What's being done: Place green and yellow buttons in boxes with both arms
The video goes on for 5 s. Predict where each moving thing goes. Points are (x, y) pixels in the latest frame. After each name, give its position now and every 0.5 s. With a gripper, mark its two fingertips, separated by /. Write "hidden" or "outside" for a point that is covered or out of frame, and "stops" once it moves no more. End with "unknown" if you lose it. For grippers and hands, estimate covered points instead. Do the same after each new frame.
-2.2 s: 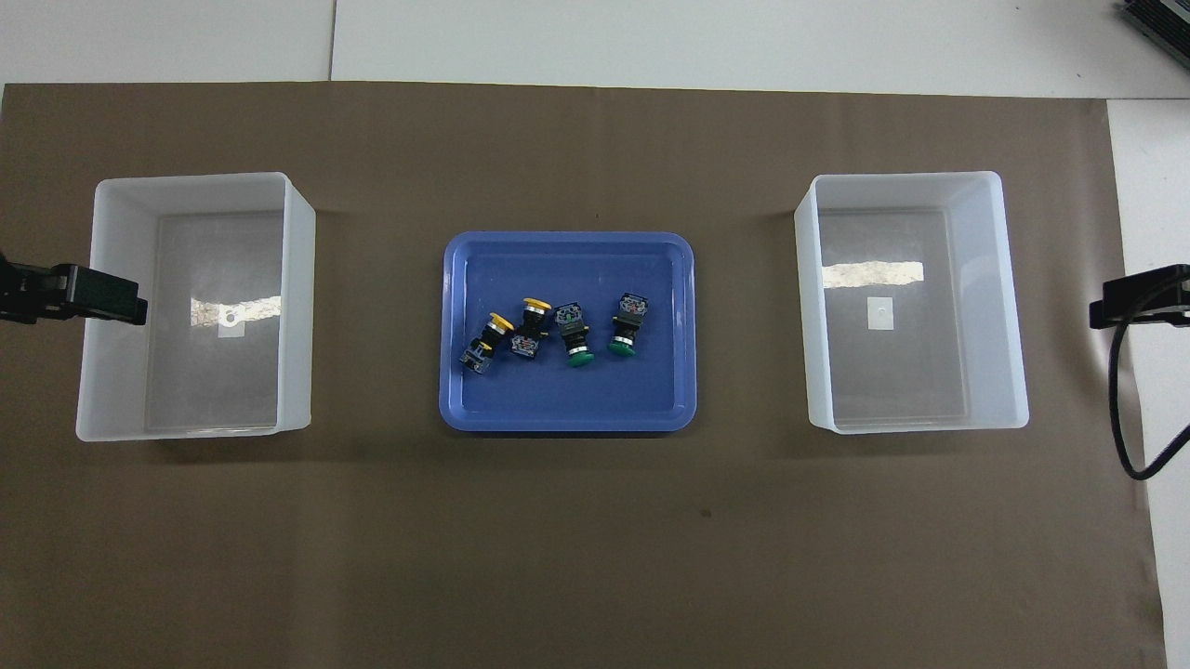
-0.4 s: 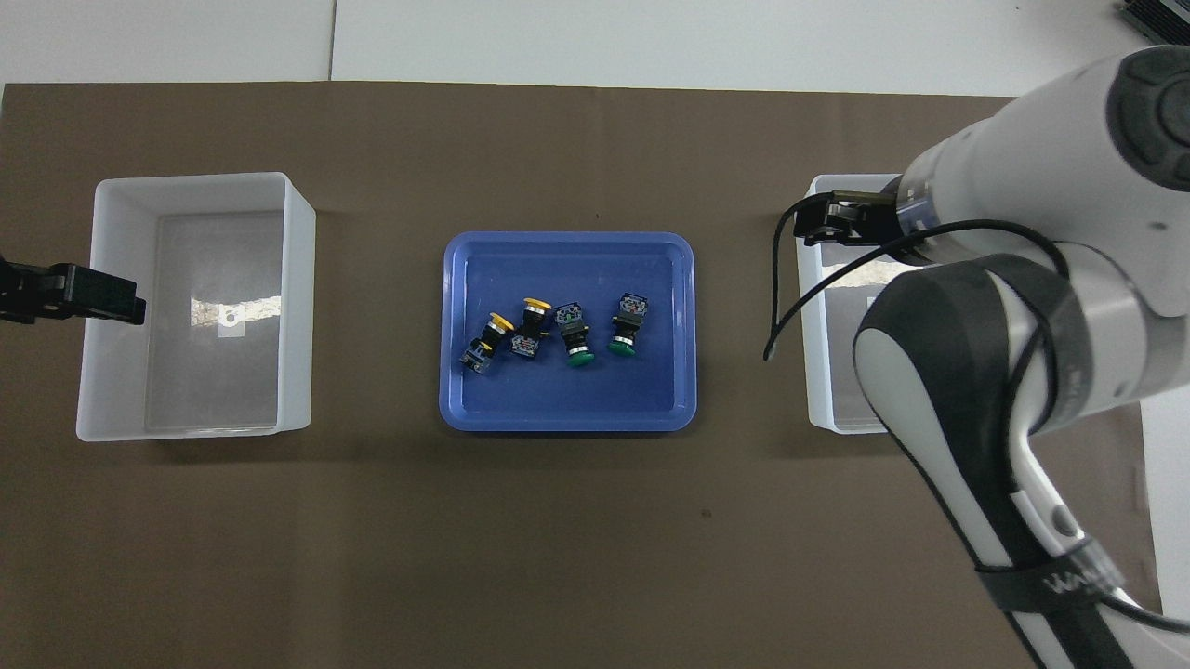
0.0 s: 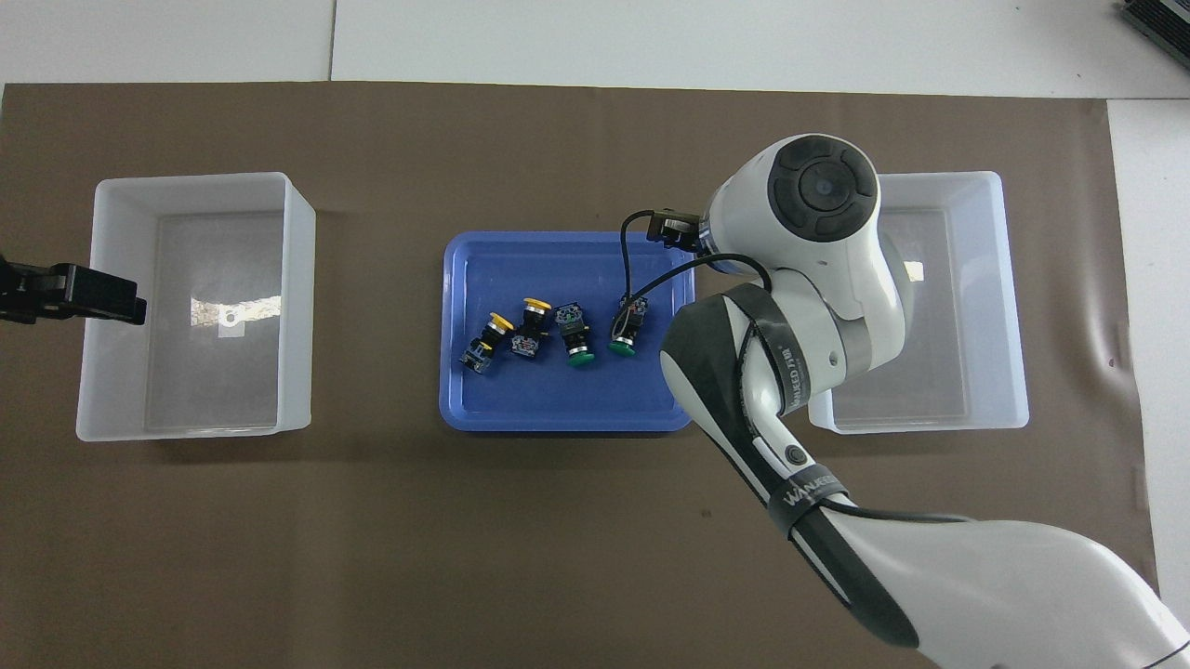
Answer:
yellow push button: (487, 342) (487, 342) (487, 342) (487, 342) (487, 342) (487, 342) (487, 342) hidden hidden hidden (275, 260)
green push button: (627, 325) (627, 325) (627, 325) (632, 320) (711, 283) (892, 248) (950, 248) (921, 257) (903, 265) (902, 266) hidden
robot's left gripper: (131, 310)/(28, 311) (151, 305)/(48, 303) (241, 310)/(146, 298) (336, 326)/(254, 306) (437, 348)/(367, 321) (465, 357)/(400, 329) (498, 365)/(443, 338) (512, 371)/(463, 346) (498, 364)/(478, 354) (440, 339)/(418, 329) (294, 286)/(269, 273)
robot's right gripper: (745, 256)/(674, 239) (675, 288)/(609, 274) (663, 320)/(601, 309) (645, 321)/(617, 314) (722, 275)/(690, 266) (916, 234)/(879, 232) (959, 235)/(925, 237) (928, 248)/(897, 249) (937, 251)/(882, 254) (952, 221)/(879, 228) (806, 228)/(735, 240)

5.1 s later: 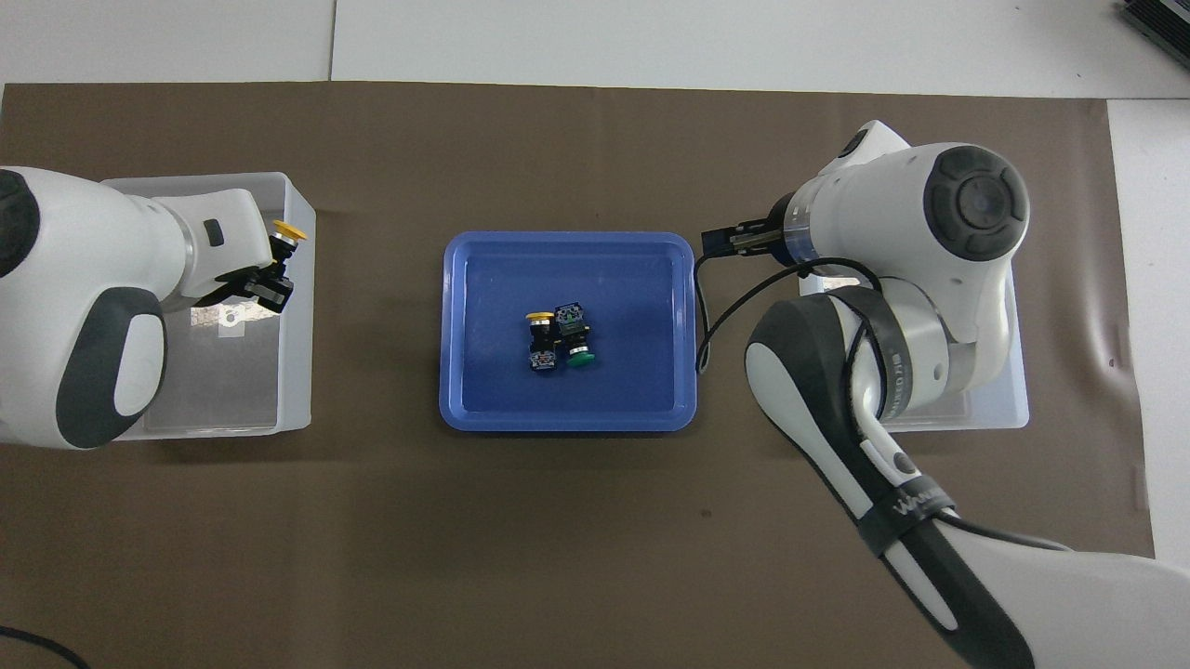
yellow push button: (275, 260) (159, 252) (102, 247) (109, 247) (124, 246) (142, 242) (207, 242) (221, 247) (229, 253) (229, 253) hidden
green push button: (575, 334) (575, 334) (575, 334) (576, 333) (575, 331) (578, 326) (712, 259) (833, 290) (935, 330) (904, 339) (891, 342)
robot's left gripper: (275, 280)/(250, 267) (154, 271)/(126, 261) (112, 266)/(83, 261) (120, 266)/(92, 261) (133, 262)/(105, 258) (154, 258)/(127, 255) (219, 256)/(194, 255) (246, 262)/(202, 259) (237, 254)/(166, 251) (210, 257)/(132, 252) (288, 267)/(206, 266)
robot's right gripper: (785, 232)/(714, 244) (646, 296)/(579, 308) (617, 332)/(556, 347) (602, 333)/(572, 341) (605, 337)/(559, 347) (595, 334)/(574, 338) (712, 273)/(687, 275) (947, 265)/(920, 267) (950, 339)/(929, 349) (922, 336)/(901, 349) (954, 293)/(887, 311)

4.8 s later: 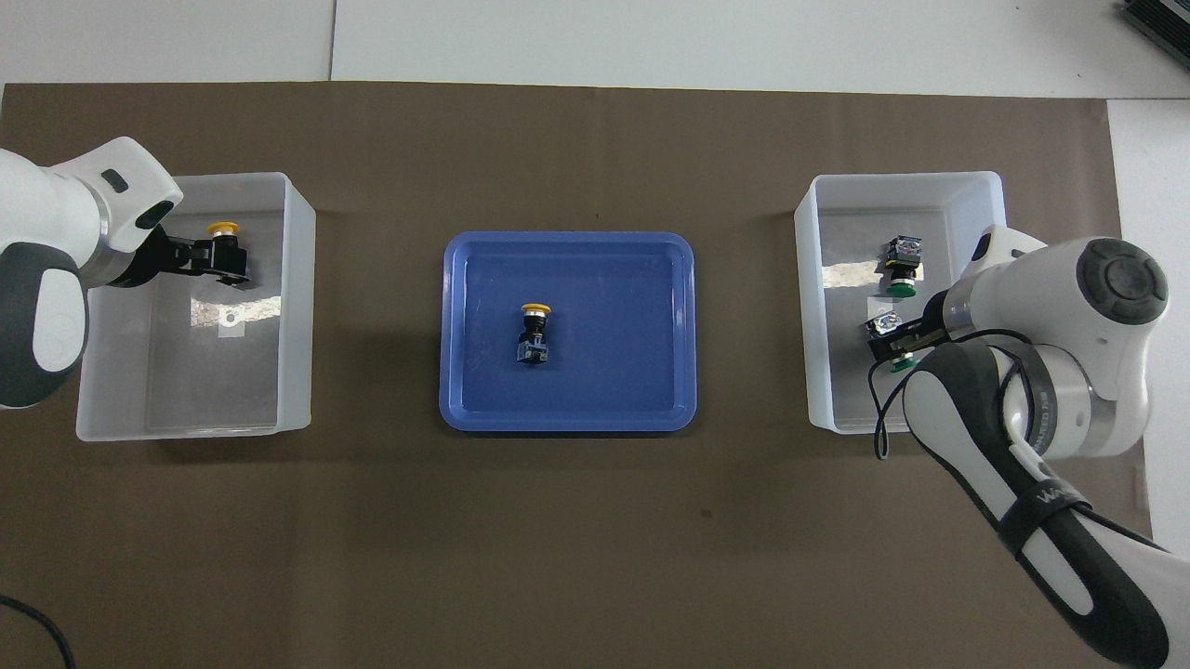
yellow push button: (532, 333) (532, 333) (532, 333) (532, 333) hidden hidden (246, 224) (154, 234) (181, 252) (201, 258) (207, 258)
robot's left gripper: (234, 265)/(152, 261) (360, 276)/(280, 277) (476, 304)/(403, 310) (560, 334)/(495, 337) (548, 355)/(525, 355) (428, 284)/(403, 288) (238, 238)/(212, 242) (179, 255)/(153, 260) (204, 273)/(181, 278) (215, 280)/(191, 280) (218, 277)/(192, 275)
robot's right gripper: (925, 324)/(881, 342) (999, 261)/(925, 272) (1108, 269)/(1019, 262) outside/(1144, 305) outside/(1144, 313) outside/(1140, 314) outside/(1128, 313) outside/(1113, 313) outside/(1112, 316) outside/(1116, 320) outside/(1102, 319)

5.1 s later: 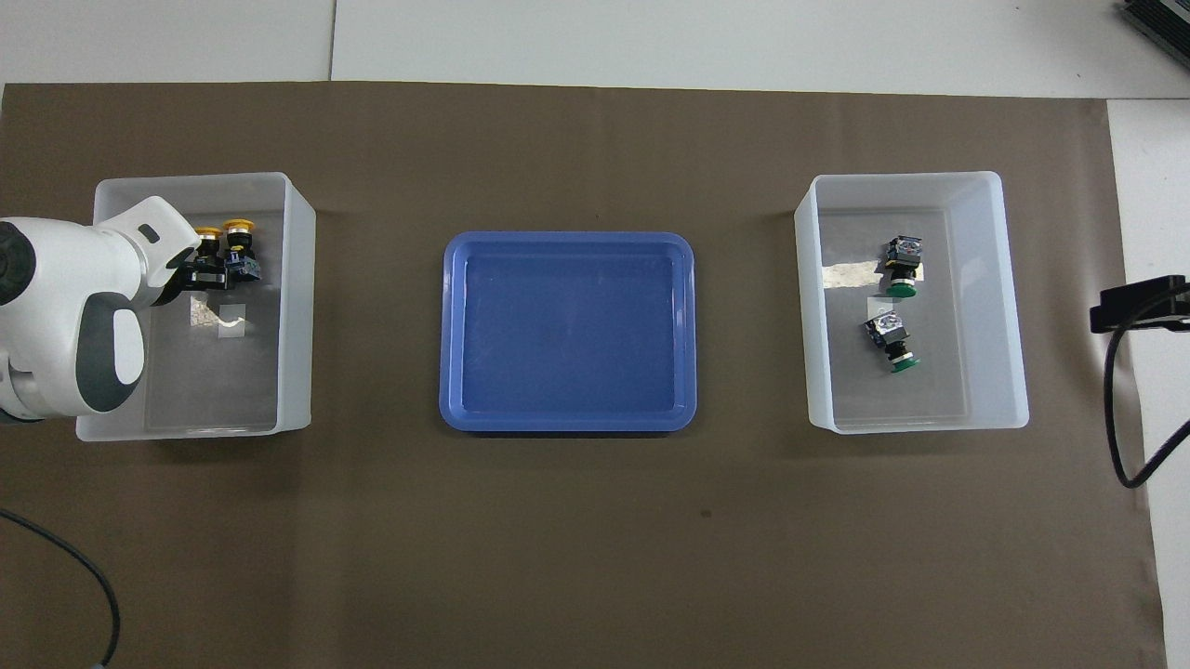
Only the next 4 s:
robot's left gripper: (222, 274)/(183, 272) (205, 264)/(130, 259) (192, 292)/(105, 283) (168, 272)/(68, 265) (146, 263)/(43, 257) (131, 288)/(25, 284) (132, 296)/(26, 292) (125, 303)/(18, 299) (131, 311)/(25, 307)

